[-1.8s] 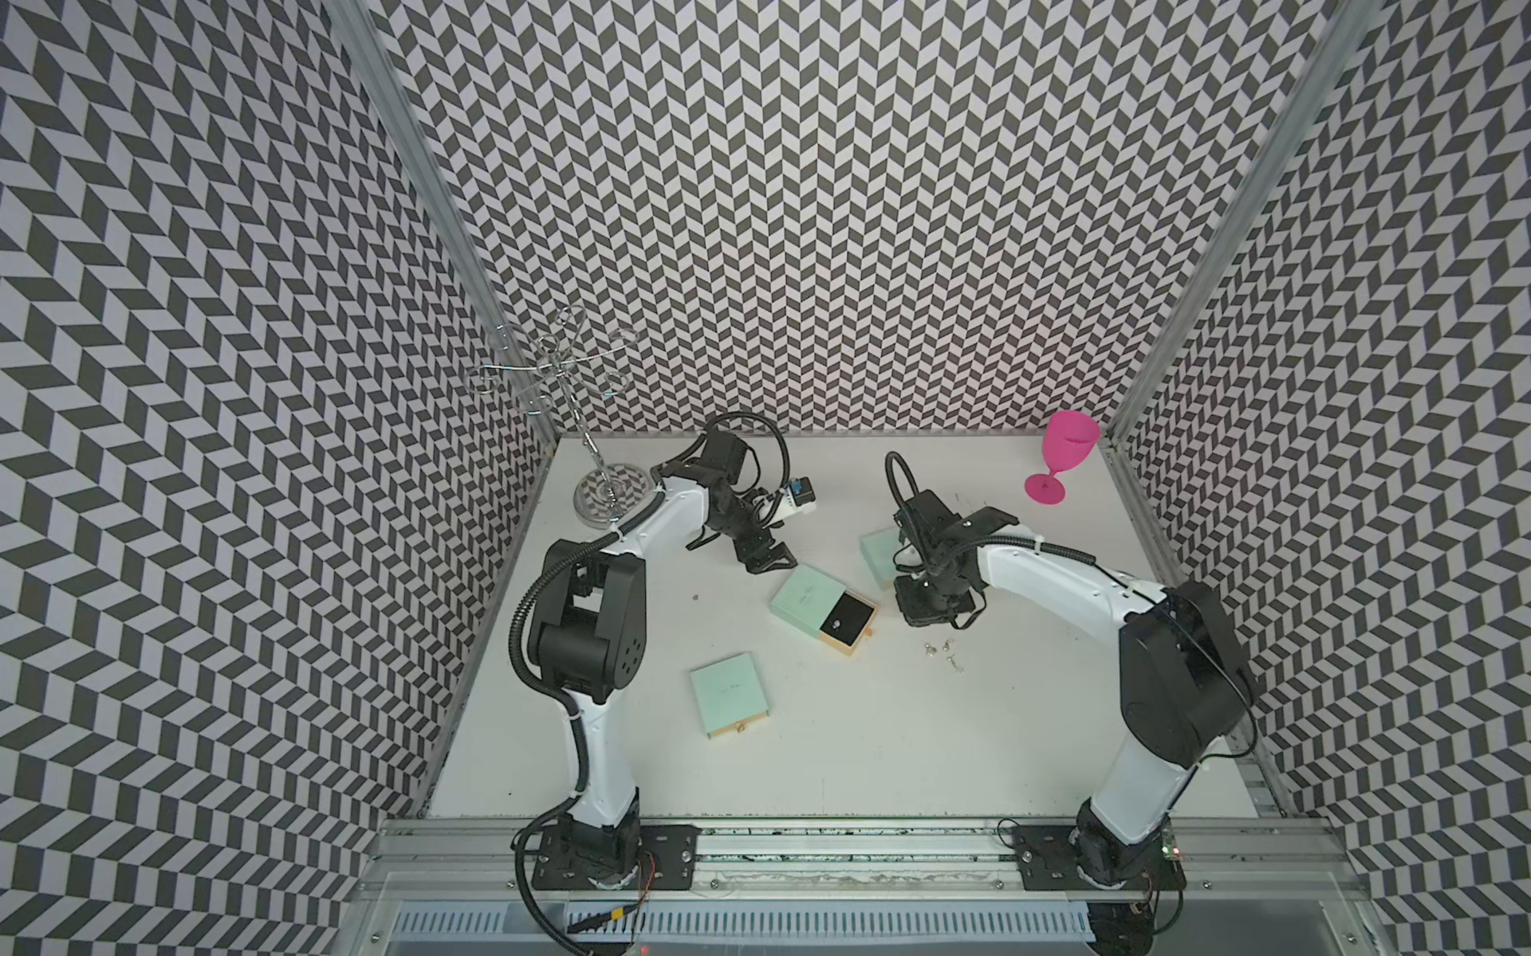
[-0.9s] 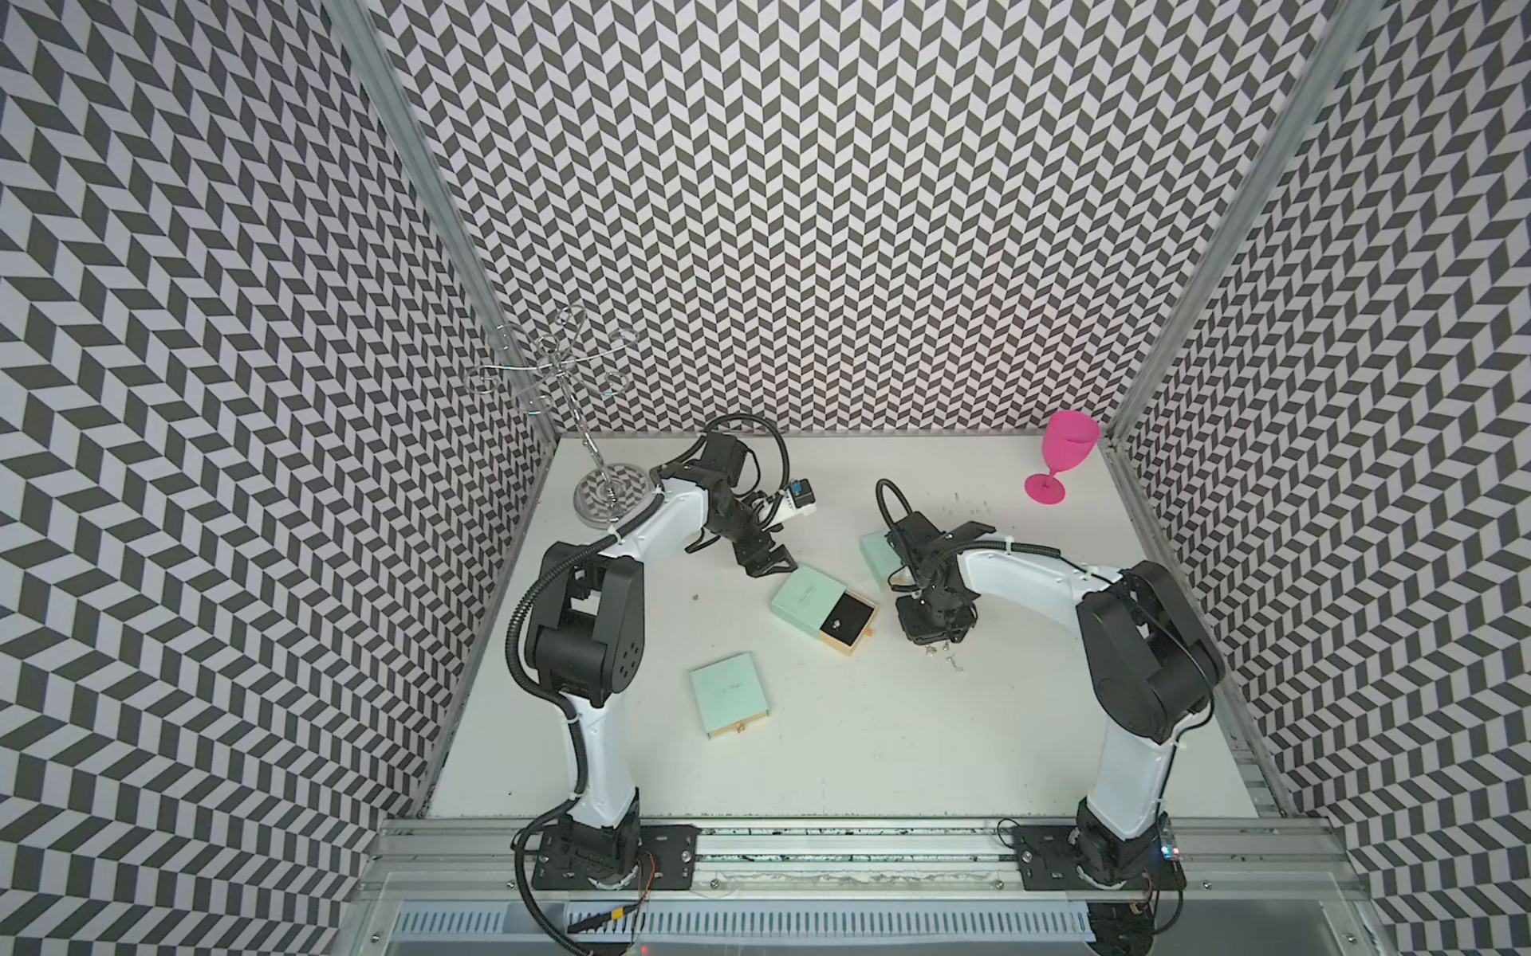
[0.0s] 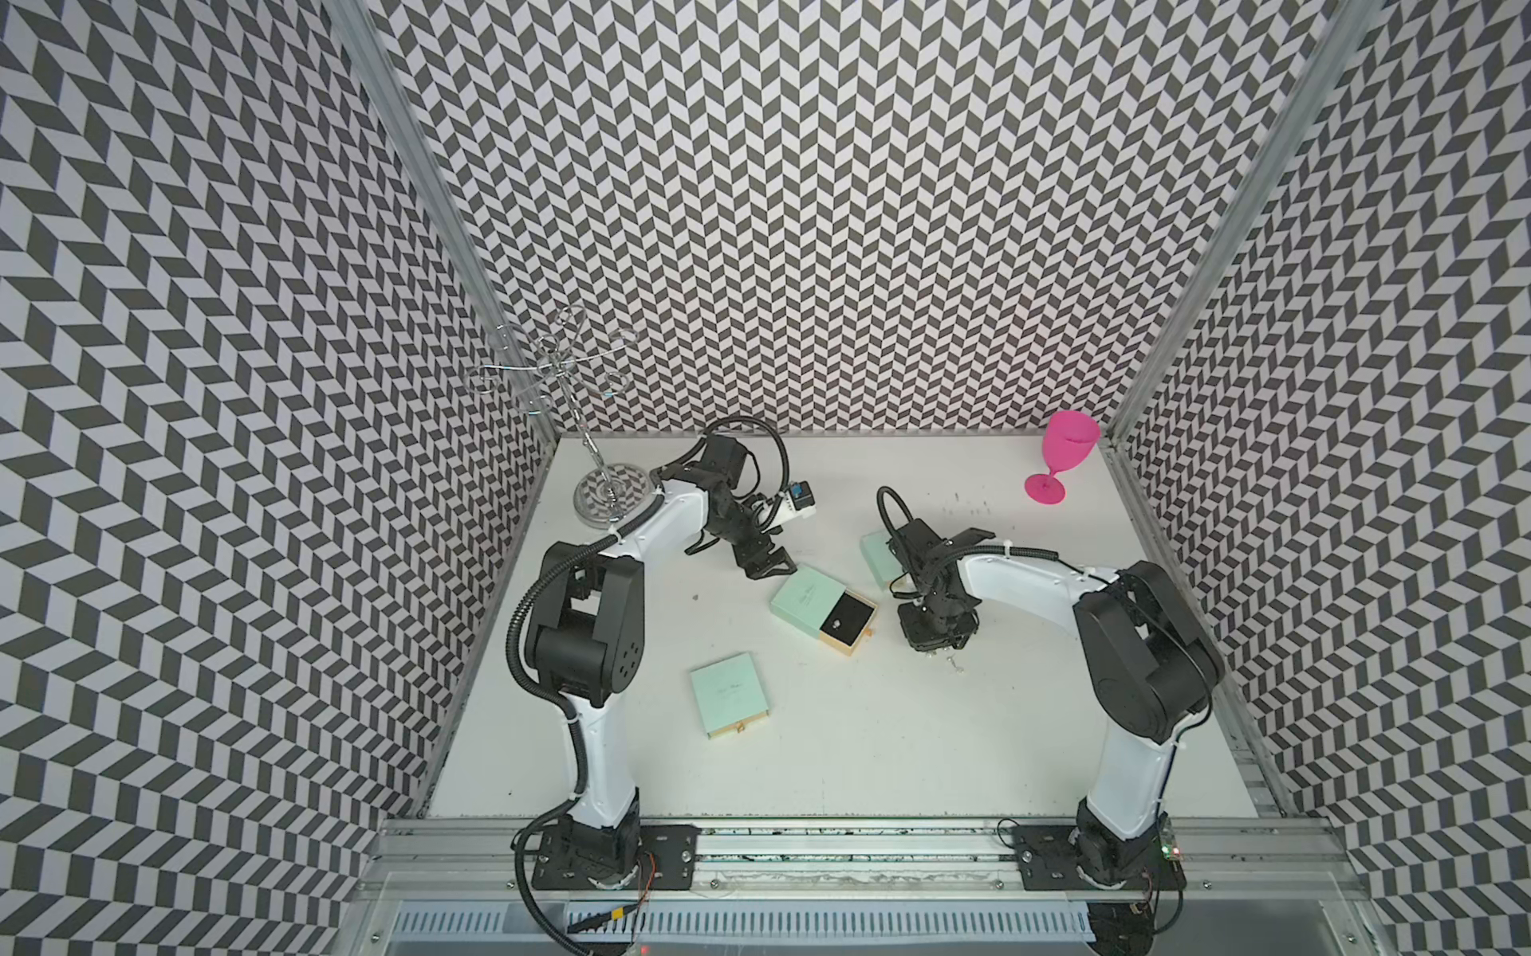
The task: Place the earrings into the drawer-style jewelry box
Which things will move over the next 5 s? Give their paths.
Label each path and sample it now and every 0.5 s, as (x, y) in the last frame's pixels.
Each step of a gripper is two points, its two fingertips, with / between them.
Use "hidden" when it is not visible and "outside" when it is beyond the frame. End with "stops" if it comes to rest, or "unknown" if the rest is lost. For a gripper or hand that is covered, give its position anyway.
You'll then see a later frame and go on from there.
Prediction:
small earring: (931, 648) (929, 646) hidden hidden hidden (854, 609) stops
right gripper: (921, 648)/(931, 650) (921, 644)/(929, 644) (904, 607)/(911, 607) (866, 596)/(874, 596) (852, 599)/(859, 599) (849, 604)/(857, 604) stops

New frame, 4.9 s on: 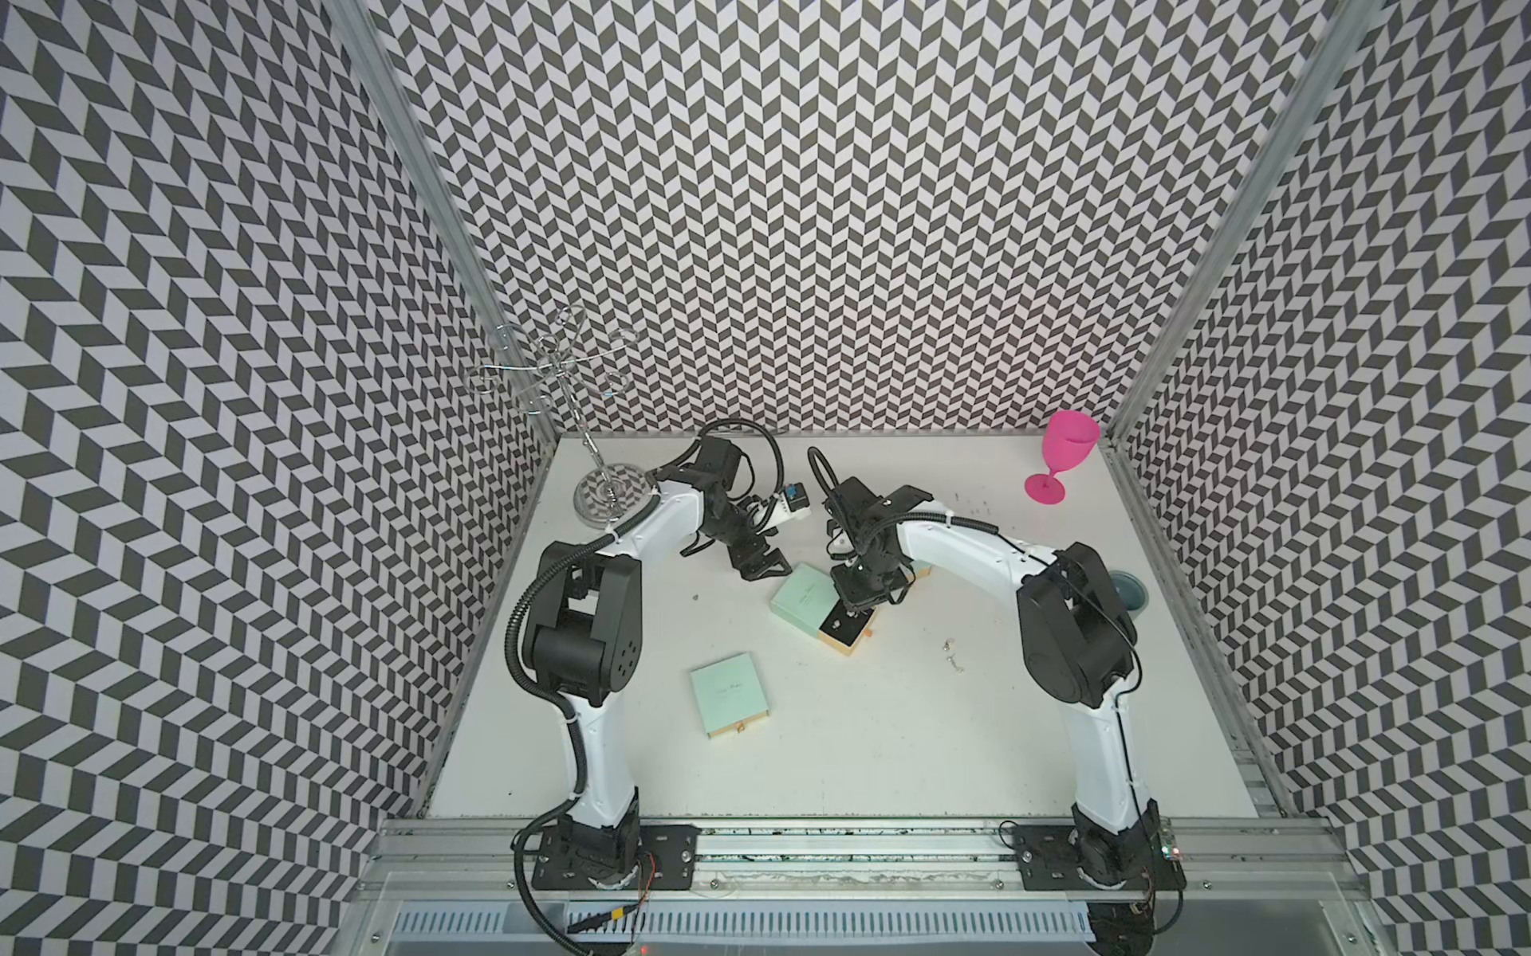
left gripper: (789, 571)/(782, 554) (789, 571)/(782, 554) (789, 571)/(782, 554) (789, 570)/(781, 553) (785, 563)/(778, 547) (781, 557)/(774, 540) (773, 570)/(767, 555) (770, 595)/(765, 578) (775, 597)/(770, 583) (781, 594)/(776, 579) (787, 591)/(782, 575)
right gripper: (849, 612)/(856, 612) (849, 612)/(856, 612) (847, 615)/(855, 615) (844, 616)/(854, 616) (843, 604)/(853, 604) (842, 591)/(852, 591) (859, 606)/(867, 607) (880, 638)/(888, 641) (866, 621)/(873, 624) (869, 612)/(876, 614) (871, 603)/(878, 605)

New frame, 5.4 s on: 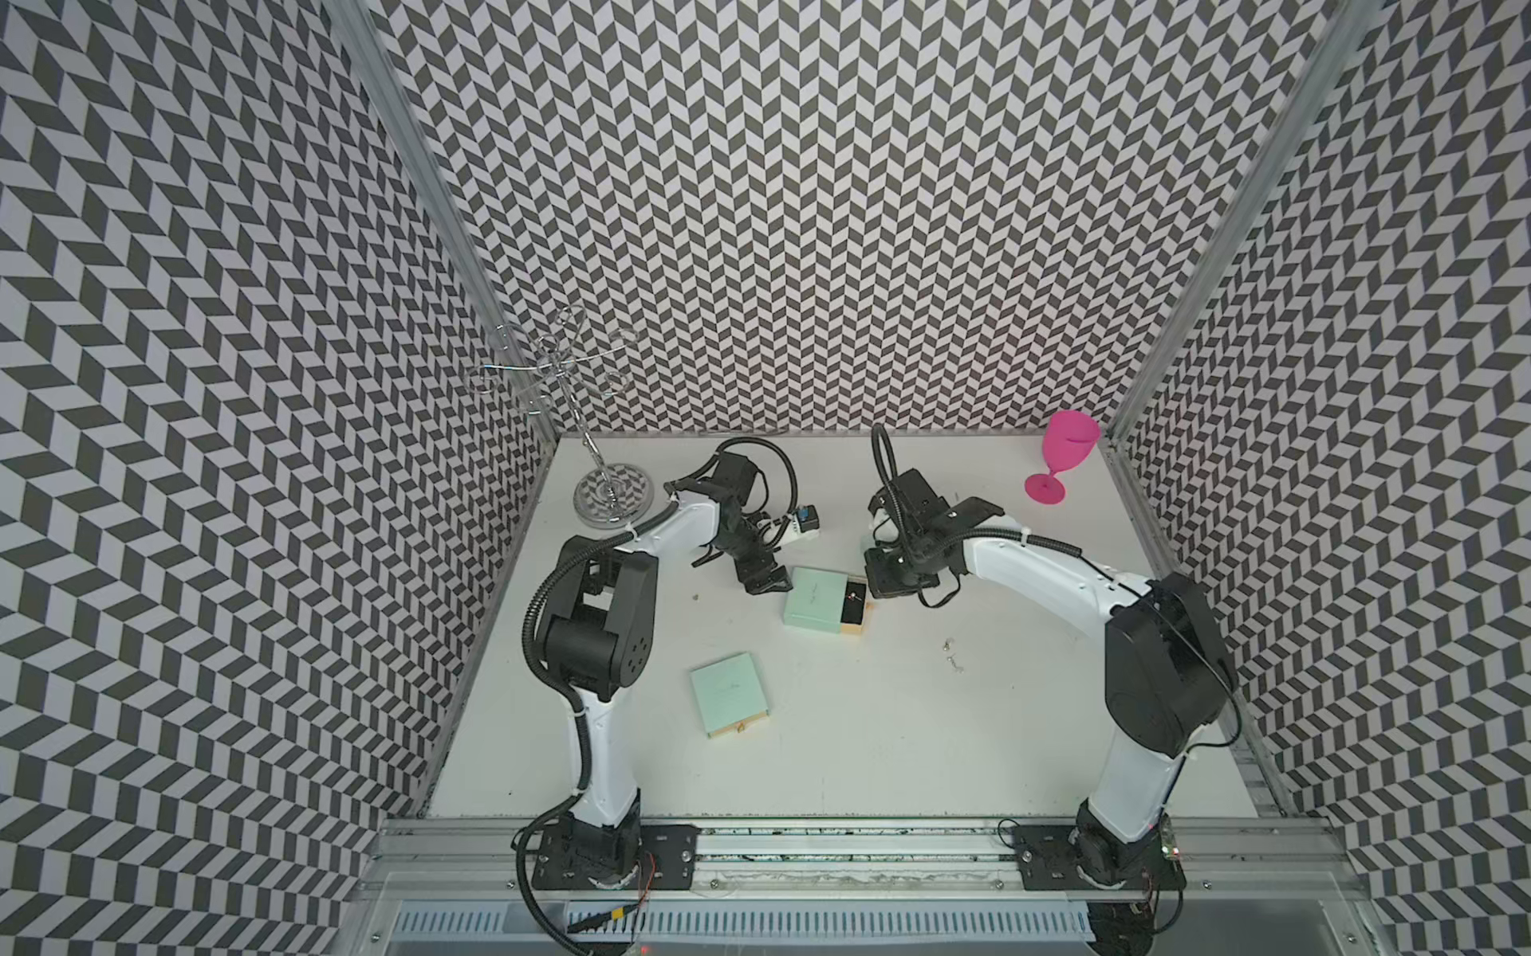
mint drawer jewelry box: (825, 602) (822, 601) (819, 600) (814, 602) (811, 602) hidden hidden (825, 562) stops
left gripper: (792, 588)/(787, 571) (787, 592)/(783, 576) (789, 589)/(784, 572) (801, 574)/(794, 557) (679, 416)/(667, 406) (700, 478)/(686, 468) (702, 543)/(689, 531) (694, 609)/(684, 595) (687, 666)/(683, 648) (687, 712)/(687, 693) (709, 700)/(706, 681)
right gripper: (873, 595)/(880, 597) (866, 606)/(873, 608) (858, 612)/(865, 614) (851, 612)/(858, 614) (809, 593)/(816, 597) (794, 634)/(801, 637) (803, 621)/(810, 624) (813, 597)/(820, 600) (818, 620)/(825, 622) (823, 645)/(830, 648) (829, 646)/(836, 649)

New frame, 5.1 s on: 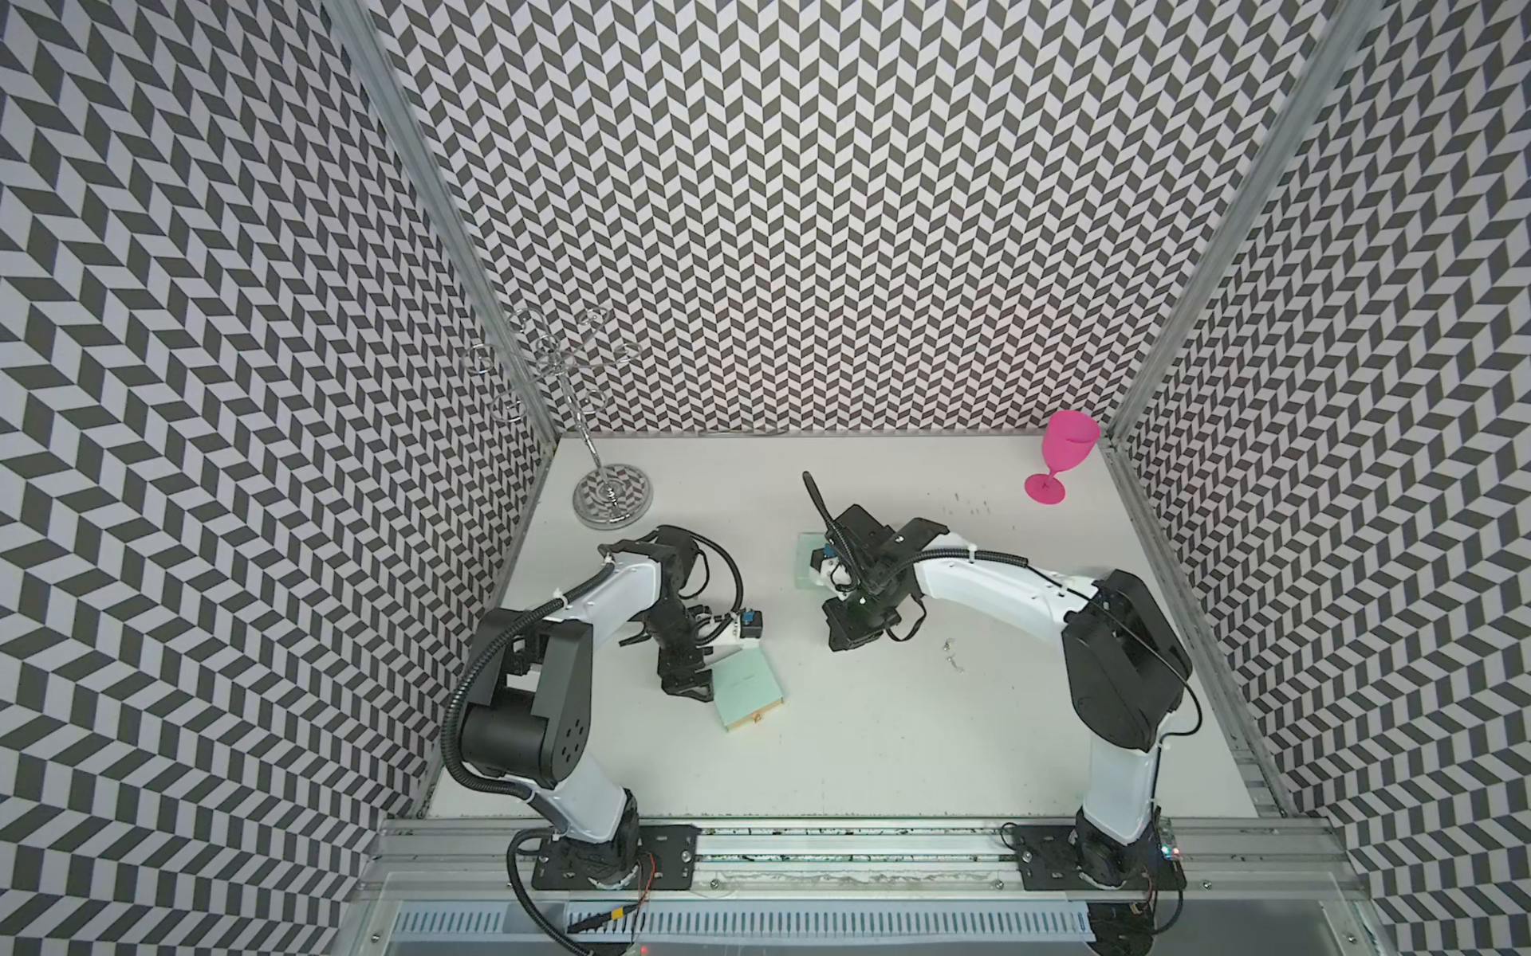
mint drawer jewelry box: (744, 686) (749, 681) (750, 681) (758, 684) (768, 689) (788, 687) (810, 680) (817, 674) (806, 663) stops
left gripper: (713, 698)/(711, 679) (744, 660)/(739, 641) (723, 684)/(720, 664) (724, 699)/(722, 680) (738, 708)/(738, 689) (762, 708)/(762, 689) (789, 701)/(789, 682) (793, 695)/(795, 674) (782, 688)/(783, 668) (785, 659)/(781, 641) (787, 647)/(784, 630)
right gripper: (830, 648)/(837, 650) (840, 650)/(847, 652) (840, 653)/(847, 656) (834, 658)/(841, 660) (824, 663)/(831, 665) (843, 670)/(850, 672) (870, 678)/(877, 681) (855, 687)/(862, 691) (838, 671)/(845, 674) stops

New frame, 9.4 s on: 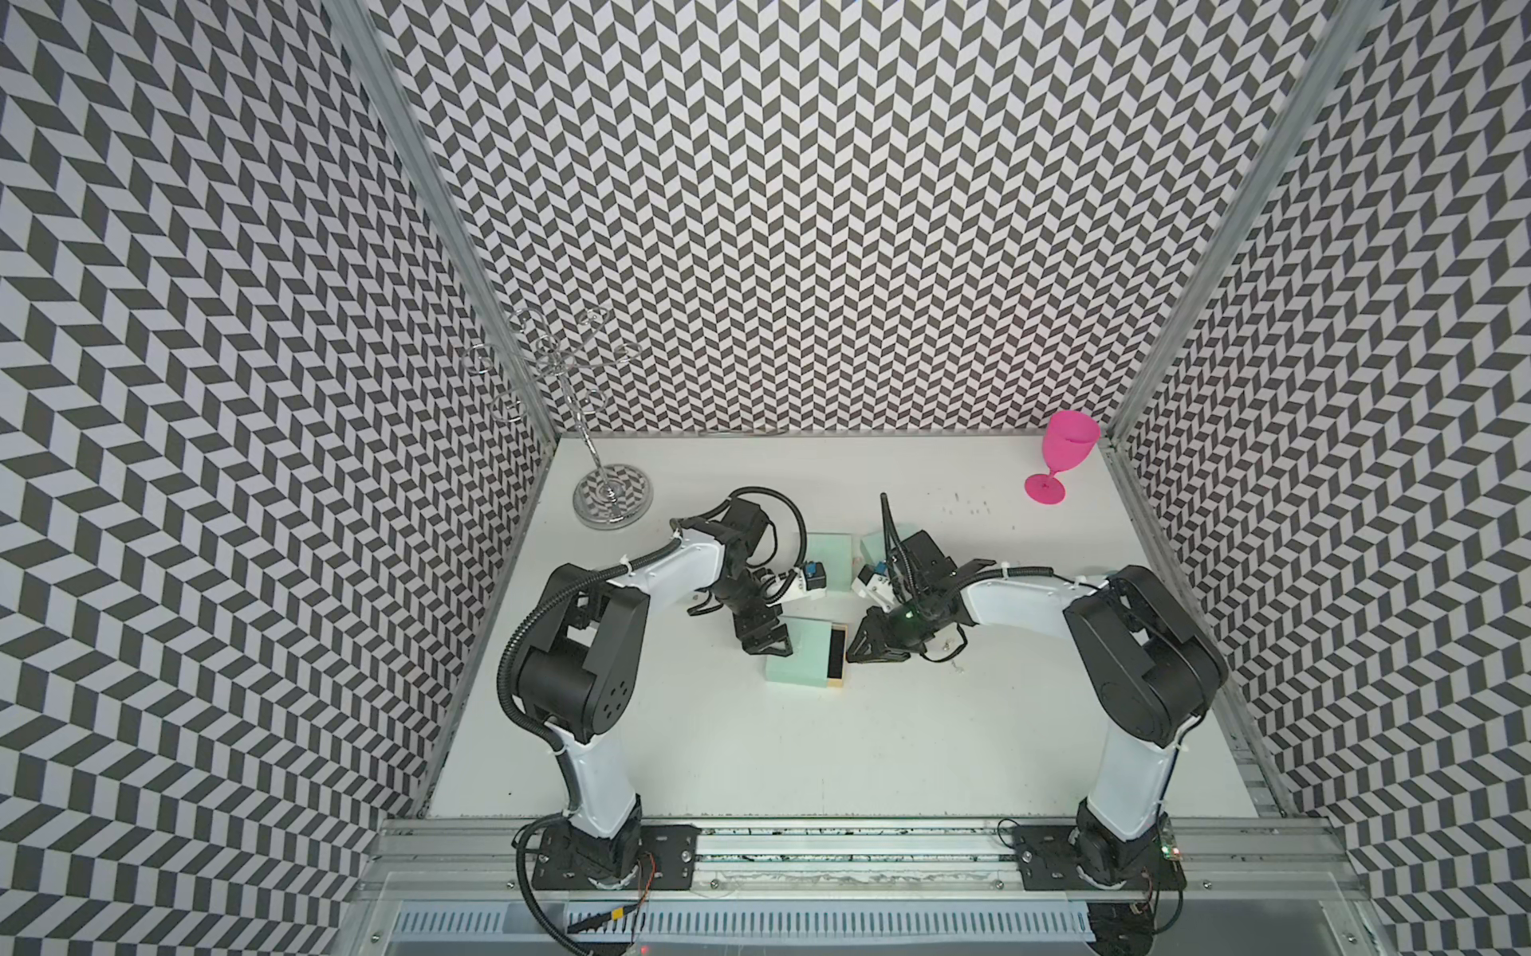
left gripper: (789, 652)/(787, 633) (789, 652)/(787, 633) (789, 652)/(787, 633) (789, 652)/(787, 633) (789, 652)/(787, 633) (789, 652)/(787, 633) (789, 652)/(787, 633) (789, 648)/(787, 631) (794, 628)/(788, 611) (800, 602)/(793, 587) (804, 590)/(797, 576)
right gripper: (849, 655)/(854, 662) (848, 656)/(851, 662) (847, 657)/(849, 662) (854, 658)/(856, 663) (865, 660)/(868, 664) (874, 660)/(876, 664) (876, 660)/(878, 664) (878, 654)/(882, 660) (901, 634)/(907, 641) (927, 635)/(935, 639) (937, 648)/(947, 650)

